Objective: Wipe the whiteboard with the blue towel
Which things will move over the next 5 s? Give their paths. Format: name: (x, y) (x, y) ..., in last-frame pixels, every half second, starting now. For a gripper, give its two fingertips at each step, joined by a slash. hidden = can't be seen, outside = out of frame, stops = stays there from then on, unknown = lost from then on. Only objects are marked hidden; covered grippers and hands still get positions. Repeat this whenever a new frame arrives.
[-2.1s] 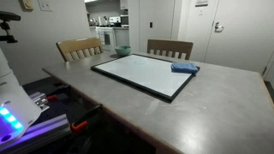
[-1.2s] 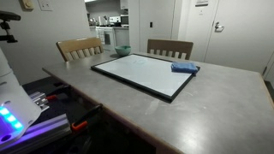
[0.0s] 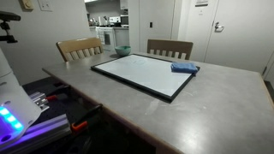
gripper: outside (182, 4)/(156, 3) (192, 10)/(169, 10) (193, 16)/(171, 14) (191, 16)/(171, 15) (190, 37)/(174, 37) (190, 48)/(176, 50) (189, 61)/(176, 61) (187, 65)/(174, 65) (188, 66)/(175, 67) (191, 69)/(178, 70)

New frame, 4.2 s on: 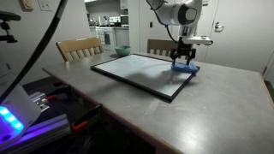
blue towel: (184, 68) (184, 68) (184, 68) (184, 68) (181, 67) (175, 66) (166, 64) (158, 62) (149, 60) (142, 59) (136, 58)
gripper: (187, 65)/(174, 66) (190, 67)/(177, 68) (191, 69)/(178, 70) (190, 69)/(181, 70) (184, 69)/(182, 70) (178, 69)/(177, 69) (170, 67)/(168, 67) (159, 63)/(158, 63) (150, 62)/(149, 61) (139, 60)/(137, 60) (134, 60)/(133, 59)

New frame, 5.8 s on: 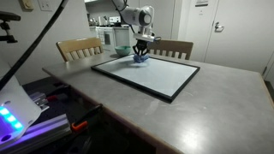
blue towel: (141, 58) (148, 60) (149, 61) (143, 59) (133, 58) (131, 58) (131, 59) (132, 60) (137, 61) (142, 63) (145, 63)
gripper: (140, 60)/(138, 60) (148, 62)/(146, 62) (150, 62)/(148, 62) (142, 61)/(140, 60) (132, 59)/(130, 59) (131, 60)/(130, 60) (131, 61)/(129, 61) (131, 62)/(130, 61) (139, 64)/(138, 64) (146, 66)/(144, 66) (141, 64)/(140, 64)

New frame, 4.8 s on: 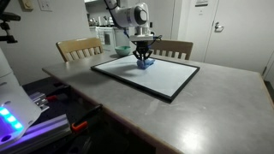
blue towel: (145, 64) (144, 63) (142, 61) (141, 60) (145, 61) (140, 60) (141, 59) (143, 59) (148, 60) (151, 61) (150, 62)
gripper: (144, 65)/(143, 65) (137, 62)/(136, 63) (138, 62)/(137, 62) (142, 62)/(141, 62) (147, 63)/(145, 63) (140, 61)/(138, 61) (142, 61)/(140, 61) (143, 60)/(142, 60) (151, 61)/(149, 61) (151, 61)/(149, 61) (140, 60)/(138, 60)

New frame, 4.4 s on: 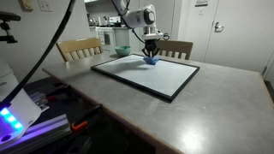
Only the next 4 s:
blue towel: (152, 60) (150, 62) (149, 63) (152, 64) (169, 67) (178, 62) (183, 67) (187, 70) (186, 71)
gripper: (152, 61)/(151, 62) (141, 60)/(139, 60) (140, 62)/(139, 62) (153, 66)/(151, 66) (169, 68)/(167, 69) (179, 63)/(177, 63) (185, 67)/(183, 67) (188, 72)/(185, 72) (192, 49)/(180, 49)

